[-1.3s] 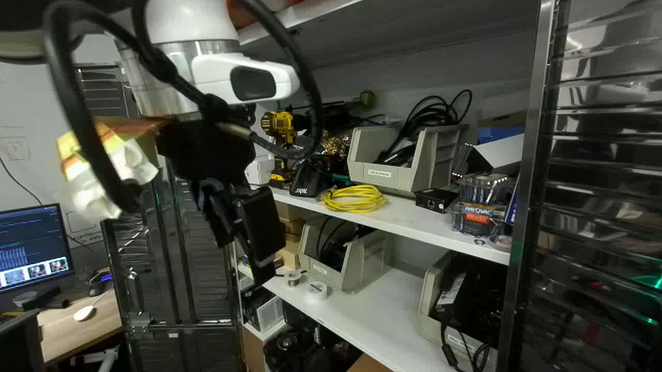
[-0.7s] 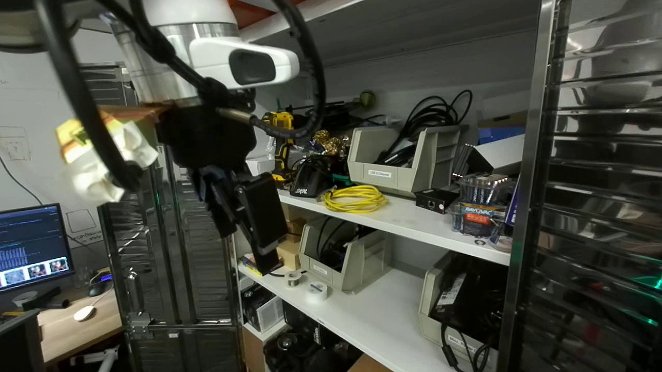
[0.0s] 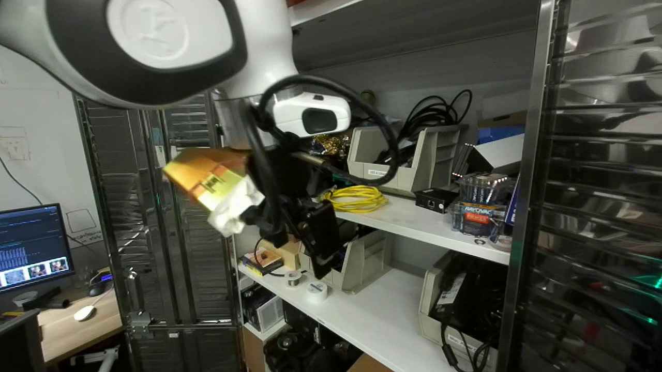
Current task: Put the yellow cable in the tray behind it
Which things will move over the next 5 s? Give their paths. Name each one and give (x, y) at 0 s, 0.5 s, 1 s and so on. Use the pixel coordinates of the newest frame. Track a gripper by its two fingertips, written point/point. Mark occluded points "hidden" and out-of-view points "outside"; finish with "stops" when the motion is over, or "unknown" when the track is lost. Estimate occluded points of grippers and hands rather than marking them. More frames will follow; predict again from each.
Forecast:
coiled yellow cable: (354, 198) (354, 198) (354, 198) (354, 198) (353, 200) (346, 205) (343, 203) (356, 189) (368, 164) (381, 138) (390, 123)
gripper: (320, 274)/(281, 247) (364, 240)/(330, 219) (369, 214)/(340, 197) (379, 213)/(352, 197) (378, 215)/(358, 206) (367, 217)/(361, 215) (371, 211)/(368, 210) (382, 187)/(378, 186) (390, 151)/(386, 151) (399, 114)/(396, 114) (411, 112)/(409, 112)

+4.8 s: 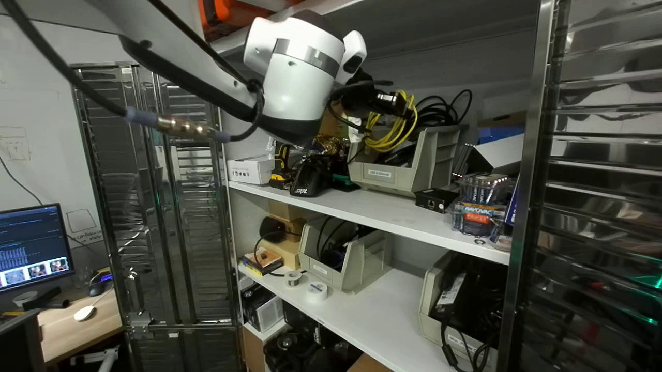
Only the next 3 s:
coiled yellow cable: (389, 123) (393, 122) (407, 124) (410, 140) stops
gripper: (409, 115)/(406, 115) (415, 114)/(412, 114) (432, 116)/(429, 116) (427, 118)/(420, 119) (398, 117)/(377, 118) (358, 146)/(334, 141) (294, 169)/(271, 160)

